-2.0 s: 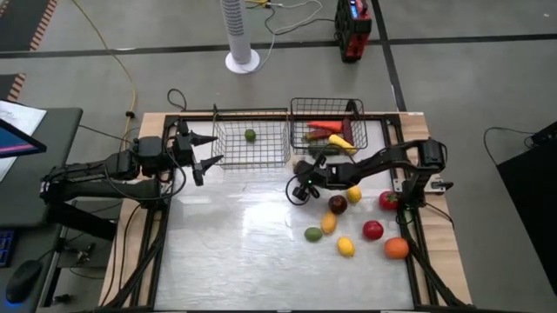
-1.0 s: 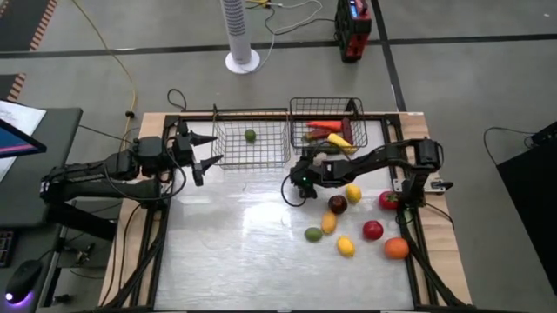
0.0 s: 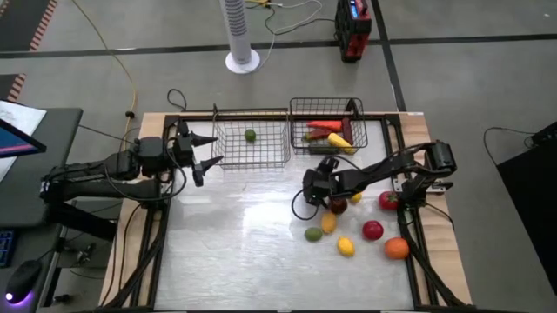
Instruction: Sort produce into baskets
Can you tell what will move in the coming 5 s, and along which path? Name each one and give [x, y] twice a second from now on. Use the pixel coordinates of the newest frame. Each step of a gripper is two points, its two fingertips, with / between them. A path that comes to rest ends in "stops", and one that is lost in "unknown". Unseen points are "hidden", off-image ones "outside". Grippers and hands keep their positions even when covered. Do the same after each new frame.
white garlic bulb: [329, 162] [330, 161] [331, 161] [332, 161] [326, 160] [320, 160] [315, 160] [313, 161] [312, 162] [310, 164] [304, 168]
robot's right gripper: [309, 181]/[315, 169] [312, 182]/[319, 171] [326, 174]/[335, 163] [326, 171]/[337, 164] [325, 166]/[336, 161] [321, 165]/[325, 162] [313, 176]/[314, 175] [304, 176]/[313, 165] [306, 168]/[318, 157] [303, 179]/[312, 167] [299, 179]/[308, 167]

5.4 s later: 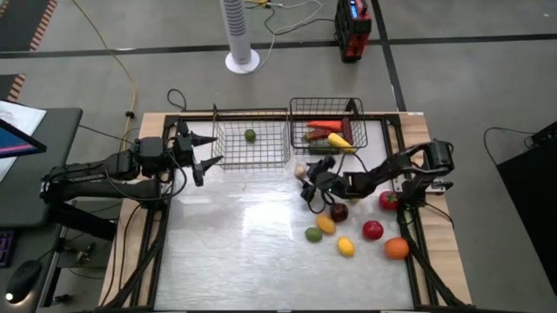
white garlic bulb: [300, 171] [299, 171] [286, 172] [286, 174] [286, 173] [280, 173] [280, 174] [280, 178] [295, 137] [307, 129] [328, 129]
robot's right gripper: [297, 177]/[306, 164] [292, 175]/[300, 162] [291, 179]/[298, 166] [286, 184]/[293, 171] [281, 180]/[288, 167] [279, 178]/[285, 167] [280, 174]/[283, 169] [275, 189]/[278, 183] [295, 145]/[300, 138] [307, 135]/[313, 128] [309, 159]/[317, 144]

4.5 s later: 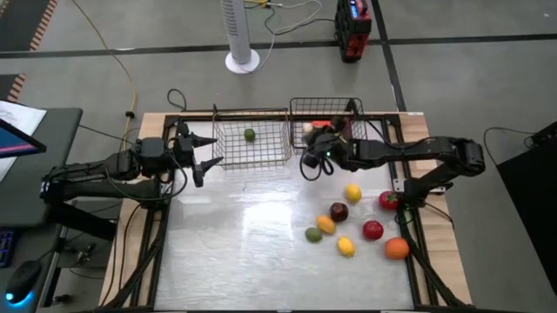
white garlic bulb: [307, 129] [328, 129] [341, 130] stops
yellow lemon: [352, 193] [352, 193] hidden hidden [357, 194] [330, 176] [281, 147] [265, 137] stops
robot's right gripper: [307, 135]/[313, 128] [309, 159]/[317, 144] [344, 209]/[352, 194] [348, 200]/[356, 186] [349, 201]/[356, 190] [336, 184]/[342, 174] [267, 148]/[272, 134] [279, 170]/[283, 152] [326, 217]/[332, 200] [335, 216]/[342, 197] [337, 213]/[342, 199]

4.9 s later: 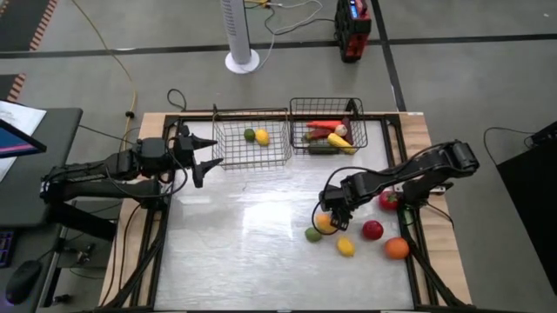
dark red apple: hidden [294, 163] [270, 138] [265, 146] stops
orange-yellow mango: [326, 224] [326, 224] [326, 224] [326, 224] hidden [304, 198] [279, 192] [238, 183] [229, 196] hidden hidden
robot's left gripper: [218, 143]/[223, 158] [218, 141]/[223, 155] [218, 141]/[223, 155] [216, 137]/[223, 152] [217, 139]/[223, 153] [217, 140]/[222, 154] [216, 139]/[222, 154] [228, 159]/[231, 173] [228, 189]/[229, 204] [228, 186]/[228, 200] [223, 187]/[228, 201]
robot's right gripper: [337, 214]/[342, 200] [294, 172]/[299, 157] [273, 147]/[281, 128] [309, 200]/[314, 182] [323, 232]/[326, 215] [320, 220]/[324, 207] [278, 164]/[280, 156] [288, 181]/[290, 169] [293, 198]/[295, 185] [292, 212]/[294, 199] [292, 219]/[293, 206]

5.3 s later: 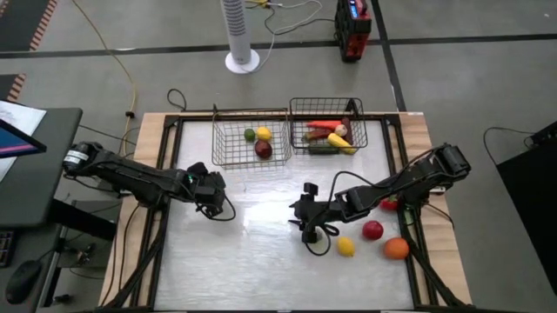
orange-yellow mango: hidden hidden [193, 206] [190, 206] [188, 207] [187, 208] [186, 209] hidden [241, 143] [246, 146] [249, 148]
robot's left gripper: [214, 181]/[220, 197] [209, 189]/[215, 203] [207, 196]/[210, 203] [215, 196]/[215, 196] [192, 195]/[197, 206] [186, 191]/[192, 211] [183, 198]/[186, 212] [208, 191]/[212, 202] [234, 142]/[240, 153] [231, 131]/[242, 147] [233, 134]/[244, 152]
robot's right gripper: [289, 220]/[290, 207] [286, 223]/[287, 209] [285, 223]/[286, 209] [285, 223]/[286, 209] [286, 223]/[286, 210] [285, 223]/[286, 210] [286, 224]/[286, 211] [292, 221]/[292, 208] [310, 231]/[310, 218] [312, 242]/[312, 225] [313, 239]/[313, 225]

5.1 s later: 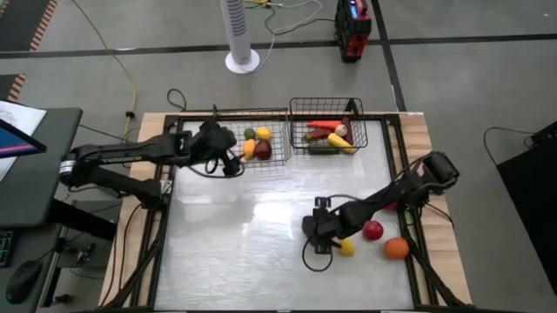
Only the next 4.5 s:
yellow lemon: [346, 247] [346, 247] [346, 247] [346, 247] hidden hidden hidden hidden [278, 143] [277, 143]
robot's left gripper: [233, 135]/[243, 154] [234, 148]/[243, 166] [232, 149]/[241, 168] [234, 153]/[241, 172] [234, 155]/[241, 175] [234, 155]/[240, 175] [232, 153]/[239, 173] [227, 152]/[233, 173] stops
robot's right gripper: [310, 233]/[311, 221] [275, 172]/[278, 159] [276, 156]/[279, 142] [319, 220]/[322, 204] [335, 251]/[342, 233] [341, 255]/[351, 236] [341, 246]/[345, 235] [283, 186]/[287, 173] [269, 149]/[275, 134] [329, 209]/[336, 191]

